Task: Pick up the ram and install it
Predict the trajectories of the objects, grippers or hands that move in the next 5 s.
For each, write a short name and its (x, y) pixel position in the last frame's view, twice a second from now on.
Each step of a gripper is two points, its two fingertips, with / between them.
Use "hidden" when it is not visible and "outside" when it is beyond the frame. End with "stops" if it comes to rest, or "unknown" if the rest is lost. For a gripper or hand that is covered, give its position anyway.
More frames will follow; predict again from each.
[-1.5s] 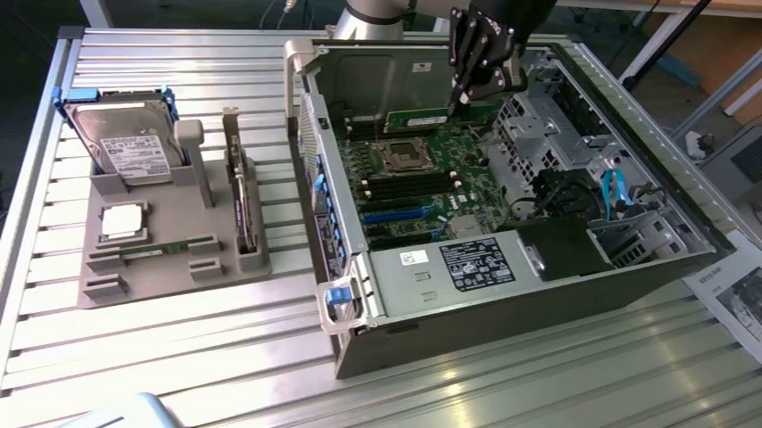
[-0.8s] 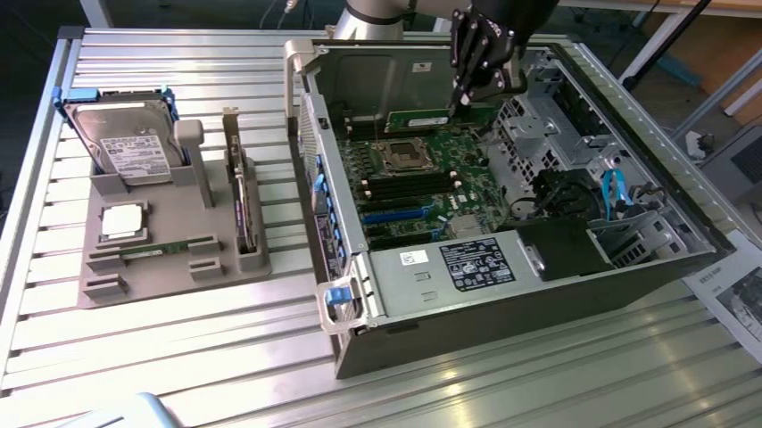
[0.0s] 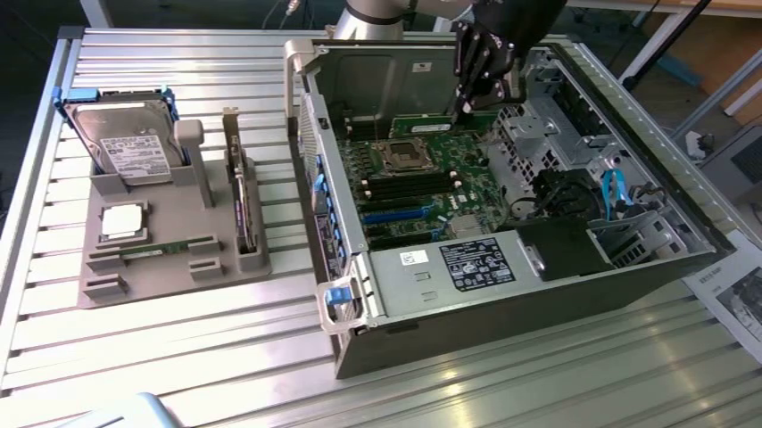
green RAM stick: (443, 125) (443, 130) (442, 135) (441, 140) (438, 147) (435, 154) (433, 158) stops
black robot gripper: (455, 124)/(454, 120) (454, 129)/(453, 125) (453, 134)/(452, 130) (452, 139)/(451, 136) (449, 146)/(447, 143) (445, 153)/(444, 149) (444, 156)/(443, 153) stops

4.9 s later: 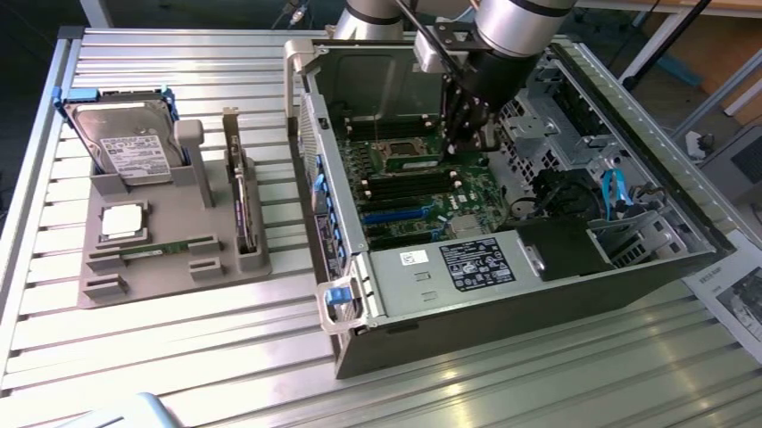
green RAM stick: (432, 162) (431, 162) (429, 163) (426, 164) (425, 167) (424, 169) (424, 169) (423, 171) (421, 173) stops
black robot gripper: (443, 160)/(442, 157) (440, 160)/(439, 157) (438, 161)/(437, 158) (436, 163)/(435, 159) (434, 166)/(433, 162) (433, 168)/(432, 164) (433, 168)/(432, 164) (432, 170)/(431, 166) (431, 172)/(429, 169) stops

